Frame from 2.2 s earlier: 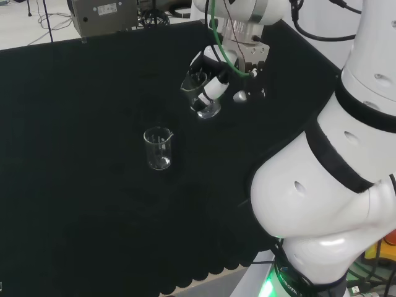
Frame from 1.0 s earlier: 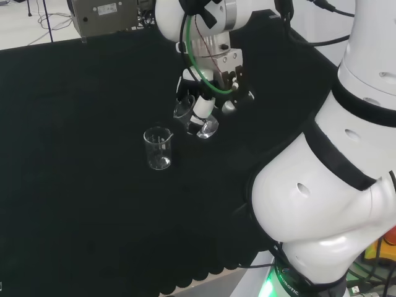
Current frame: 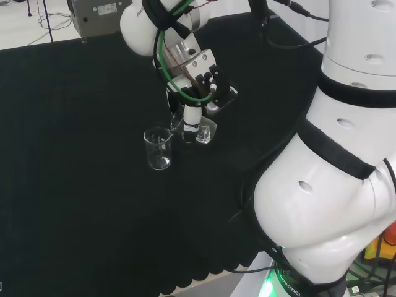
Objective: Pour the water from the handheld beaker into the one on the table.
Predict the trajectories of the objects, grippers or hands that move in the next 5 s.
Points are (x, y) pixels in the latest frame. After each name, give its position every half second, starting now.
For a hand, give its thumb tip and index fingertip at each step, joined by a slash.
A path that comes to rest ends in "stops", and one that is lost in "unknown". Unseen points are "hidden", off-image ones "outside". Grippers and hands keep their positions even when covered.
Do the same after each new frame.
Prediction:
clear glass beaker: (193, 126) (189, 126) (185, 126) (184, 125) (183, 123) (183, 123) (183, 122) (183, 122) (183, 122) (181, 122) (179, 122)
five-fingered robot hand: (189, 140)/(174, 110) (184, 139)/(169, 111) (181, 140)/(165, 113) (180, 139)/(164, 113) (179, 138)/(163, 113) (179, 138)/(163, 113) (178, 137)/(162, 113) (178, 137)/(162, 113) (178, 136)/(163, 113) (177, 136)/(161, 114) (173, 136)/(158, 114)

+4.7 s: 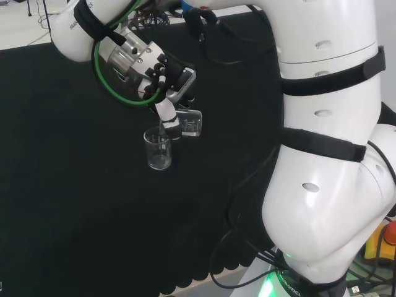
clear glass beaker: (181, 122) (178, 123) (180, 123) (177, 122) (176, 121) (175, 121) (174, 121) (172, 122) stops
five-fingered robot hand: (176, 136)/(160, 114) (172, 136)/(157, 114) (175, 137)/(160, 114) (172, 136)/(157, 114) (171, 136)/(156, 113) (169, 135)/(154, 113) (167, 135)/(153, 114) (166, 136)/(151, 114) stops

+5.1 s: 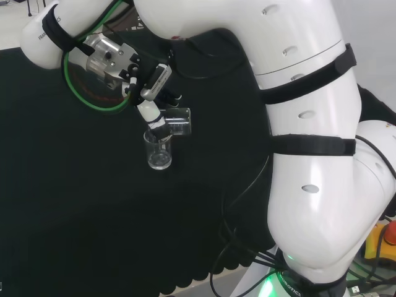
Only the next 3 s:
clear glass beaker: (170, 123) (170, 123) (171, 121) (171, 120) (172, 119) (174, 116) (176, 113)
five-fingered robot hand: (164, 136)/(149, 115) (164, 136)/(149, 115) (165, 135)/(150, 113) (166, 135)/(151, 113) (166, 134)/(152, 111) (169, 131)/(152, 106) (174, 127)/(153, 101)

